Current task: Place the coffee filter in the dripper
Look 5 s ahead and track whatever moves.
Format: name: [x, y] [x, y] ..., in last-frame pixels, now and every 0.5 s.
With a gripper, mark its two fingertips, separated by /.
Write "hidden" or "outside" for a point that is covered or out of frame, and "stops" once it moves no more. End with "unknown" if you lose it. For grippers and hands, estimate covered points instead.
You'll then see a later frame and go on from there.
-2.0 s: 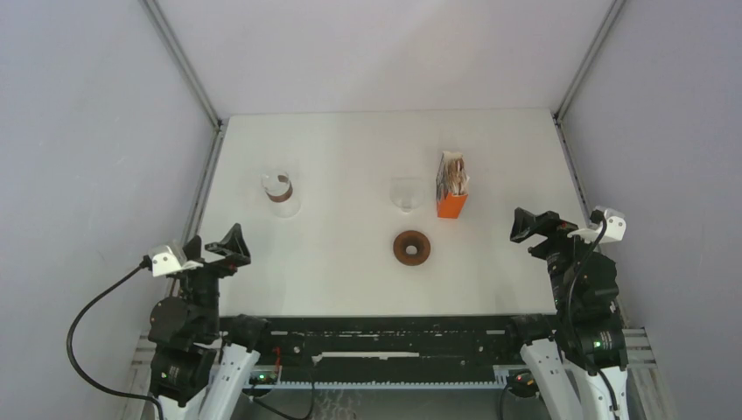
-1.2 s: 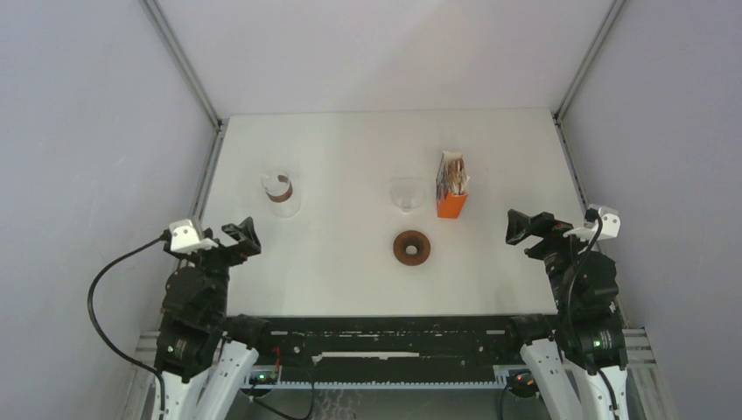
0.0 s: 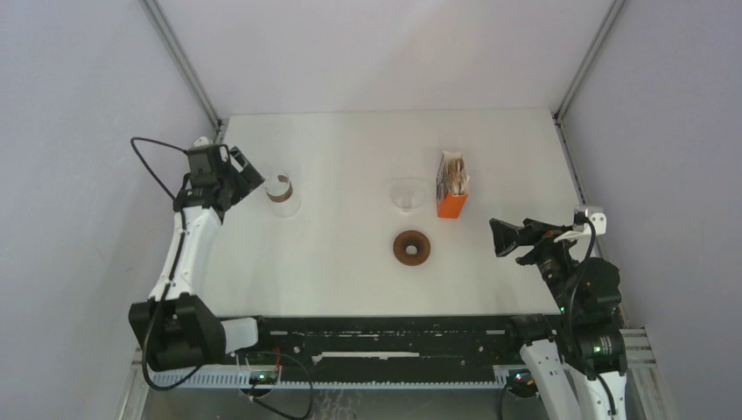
glass carafe with brown band: [281, 194] [281, 194] [281, 194] [285, 196] [304, 202] [333, 210] [356, 217] stops
robot's left gripper: [236, 196]/[259, 178] [250, 184]/[265, 172] [260, 187]/[268, 182] [268, 188]/[273, 186] [284, 191]/[284, 191] [320, 195]/[320, 195] [344, 202]/[344, 202] [344, 202]/[351, 204] [331, 190]/[353, 193] [308, 205]/[339, 204] [300, 227]/[331, 224]
robot's right gripper: [493, 218]/[524, 218] [490, 219]/[520, 218] [490, 219]/[520, 218] [490, 220]/[520, 218] [492, 221]/[522, 219] [490, 222]/[520, 219] [483, 223]/[512, 219] [479, 224]/[508, 219] [464, 228]/[491, 221] [431, 246]/[457, 236] [423, 244]/[449, 240]

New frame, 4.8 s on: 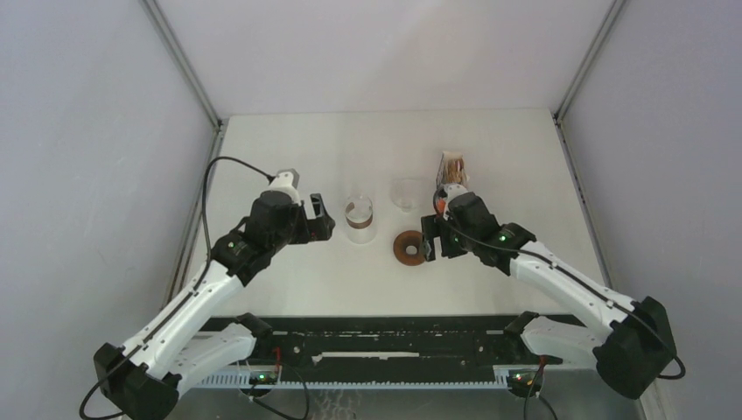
brown wooden ring: [412, 247] [412, 247] [412, 247] [412, 248] [413, 248] [412, 247] [410, 242] [405, 235] [401, 234] stops
robot's left gripper: [301, 224]/[332, 221] [302, 225]/[333, 221] [305, 225]/[336, 222] [308, 226]/[338, 223] [311, 227]/[341, 224] [317, 231]/[346, 229] [328, 235]/[357, 235] [351, 225]/[370, 224] [371, 225]/[381, 223] [381, 227]/[387, 225] [385, 227]/[386, 226]
robot's right gripper: [422, 249]/[449, 242] [421, 241]/[443, 242] [416, 241]/[435, 244] [413, 242]/[429, 243] [418, 246]/[430, 246] [419, 250]/[428, 250] [420, 243]/[429, 242] [415, 231]/[424, 230] [410, 232]/[418, 231] [408, 232]/[417, 230] [405, 228]/[413, 226]

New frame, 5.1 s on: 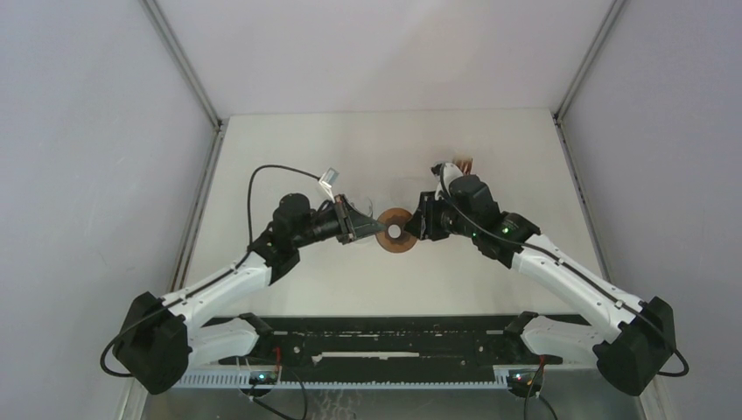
brown wooden ring: [397, 230] [377, 219] [363, 199] [361, 192] [354, 196] [355, 201] [358, 203] stops
robot's left gripper: [384, 226]/[384, 226] [365, 217]/[365, 217] [350, 199]/[350, 199] [348, 192]/[348, 192] [342, 196]/[342, 196] [343, 201]/[343, 200] [347, 203]/[347, 202] [348, 205]/[347, 200] [344, 208]/[345, 203] [340, 214]/[342, 208] [333, 215]/[339, 204]
robot's right gripper: [404, 228]/[413, 226] [393, 219]/[409, 215] [389, 215]/[409, 210] [395, 218]/[417, 214] stops

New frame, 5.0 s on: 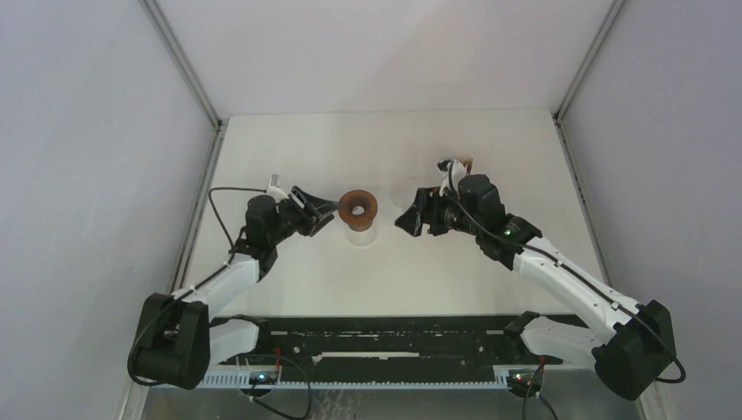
clear glass dripper cone: [407, 194] [407, 194] [407, 194] [407, 194] [407, 194] [404, 195] [402, 192] [403, 180] [398, 173] [378, 176] [360, 189]
robot's left gripper: [333, 214]/[339, 204] [312, 215]/[328, 203] [272, 213]/[302, 208] [258, 218]/[292, 214] [256, 217]/[290, 214] [256, 217]/[290, 214] [258, 219]/[291, 216] [260, 219]/[293, 217] [271, 220]/[302, 217] [282, 218]/[310, 211] [291, 217]/[315, 207]
robot's right gripper: [397, 221]/[418, 217] [403, 215]/[426, 210] [408, 191]/[430, 189] [411, 183]/[429, 181] [413, 187]/[428, 185] [415, 192]/[421, 192] [417, 189]/[417, 189] [420, 179]/[420, 179] [415, 171]/[415, 171] [394, 174]/[394, 174] [373, 183]/[373, 183]

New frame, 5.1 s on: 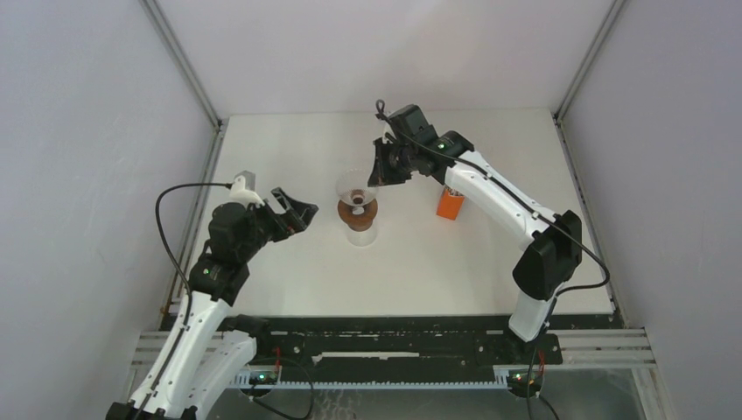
robot's left gripper: [291, 216]/[315, 206] [293, 213]/[316, 203] [294, 213]/[317, 203] [299, 211]/[321, 201] [315, 207]/[328, 201] [321, 189]/[329, 185] [331, 194]/[334, 192] [334, 192]/[334, 192] [337, 188]/[337, 188] [338, 186]/[338, 186] [338, 197]/[347, 193]

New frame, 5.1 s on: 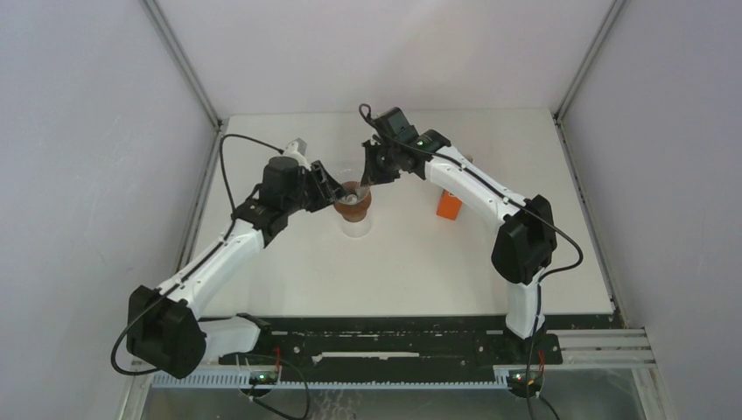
robot's left gripper: [336, 195]/[347, 190] [322, 188]/[341, 180] [315, 189]/[337, 181] [300, 197]/[327, 190] [259, 208]/[293, 206] [245, 213]/[281, 210] stops
robot's right gripper: [364, 185]/[364, 185] [363, 184]/[365, 184] [360, 179]/[366, 178] [372, 174]/[383, 172] [425, 173]/[437, 173] [451, 170]/[459, 171] [451, 171]/[455, 171] [454, 165]/[458, 166] [454, 169]/[456, 170] [456, 168]/[456, 168] [459, 161]/[459, 161]

